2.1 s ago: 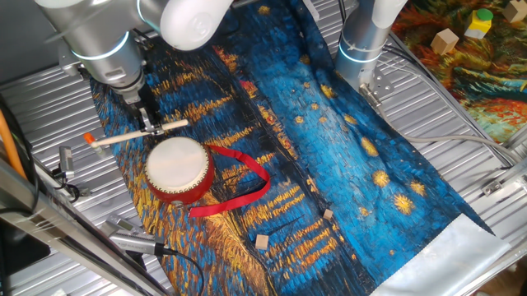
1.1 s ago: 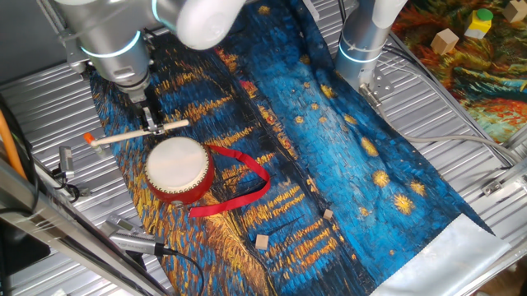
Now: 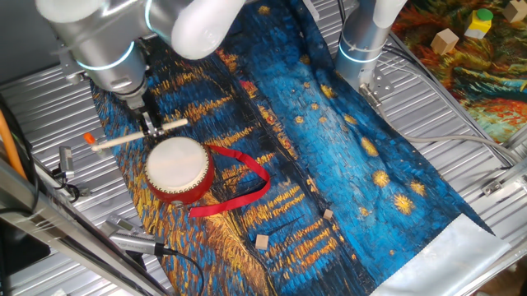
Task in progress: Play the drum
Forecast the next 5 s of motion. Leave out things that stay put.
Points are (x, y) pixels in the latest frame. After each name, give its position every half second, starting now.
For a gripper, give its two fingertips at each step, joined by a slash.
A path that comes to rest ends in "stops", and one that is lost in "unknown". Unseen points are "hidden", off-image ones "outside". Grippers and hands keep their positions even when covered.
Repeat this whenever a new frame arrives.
wooden drumstick: (140, 135) (142, 155) (146, 154) (150, 154) stops
gripper: (160, 135)/(159, 131) (164, 154)/(163, 150) (168, 155)/(168, 151) (169, 154)/(168, 150) (170, 153)/(169, 149) (170, 153)/(169, 149) (170, 159)/(167, 143) (171, 162)/(166, 137) (170, 156)/(167, 143) (166, 157)/(163, 145) (165, 156)/(163, 144)

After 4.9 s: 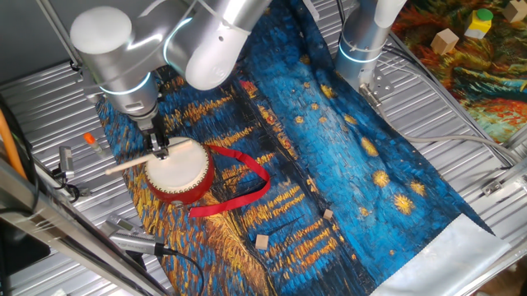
wooden drumstick: (149, 157) (149, 158) (149, 158) (149, 158) (147, 155) (148, 150) (151, 144) stops
gripper: (165, 156)/(163, 144) (166, 156)/(164, 144) (167, 156)/(165, 144) (166, 156)/(164, 144) (162, 156)/(161, 144) (163, 152)/(162, 148) (168, 143)/(168, 139) stops

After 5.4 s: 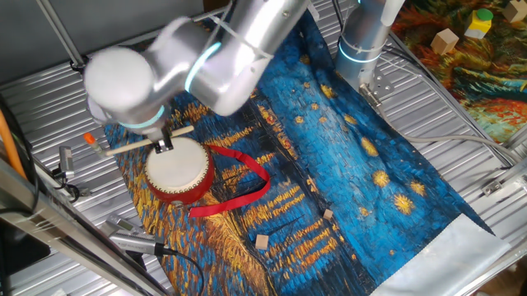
wooden drumstick: (150, 141) (147, 141) (143, 142) (140, 143) (135, 143) (129, 144) (127, 144) (129, 144) (132, 144) (137, 143) (143, 143)
gripper: (165, 140)/(164, 136) (164, 141)/(163, 137) (164, 143)/(163, 139) (160, 143)/(159, 139) (151, 144)/(150, 140) (145, 145)/(144, 141) (143, 146)/(142, 142) (142, 145)/(141, 141) (146, 143)/(145, 139) (151, 143)/(151, 139) (156, 143)/(155, 139)

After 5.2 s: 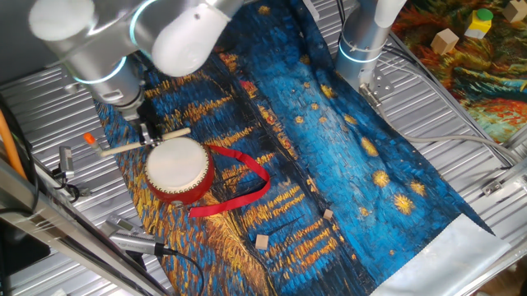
wooden drumstick: (146, 142) (150, 135) (153, 129) (151, 132) (151, 136) (149, 144) (150, 145) (149, 155) (156, 155) stops
gripper: (160, 142)/(160, 138) (163, 139)/(163, 135) (168, 128)/(167, 124) (168, 129)/(167, 125) (166, 135)/(165, 131) (165, 144)/(164, 141) (165, 145)/(164, 141) (165, 153)/(164, 149) (170, 155)/(169, 151) (169, 153)/(169, 149) (165, 148)/(165, 145)

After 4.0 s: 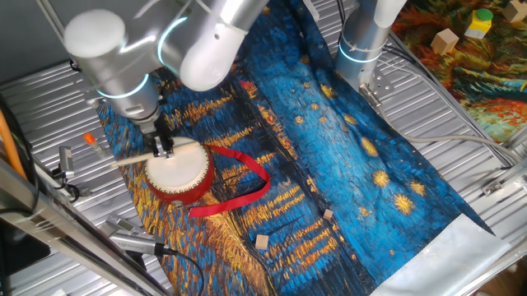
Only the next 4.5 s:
wooden drumstick: (156, 155) (156, 153) (157, 152) (156, 150) (148, 145) (155, 150) (149, 144) stops
gripper: (170, 155)/(169, 151) (169, 153)/(169, 149) (165, 148)/(165, 145) (171, 152)/(171, 148) (165, 145)/(164, 141) (171, 151)/(170, 148) (166, 145)/(165, 141) stops

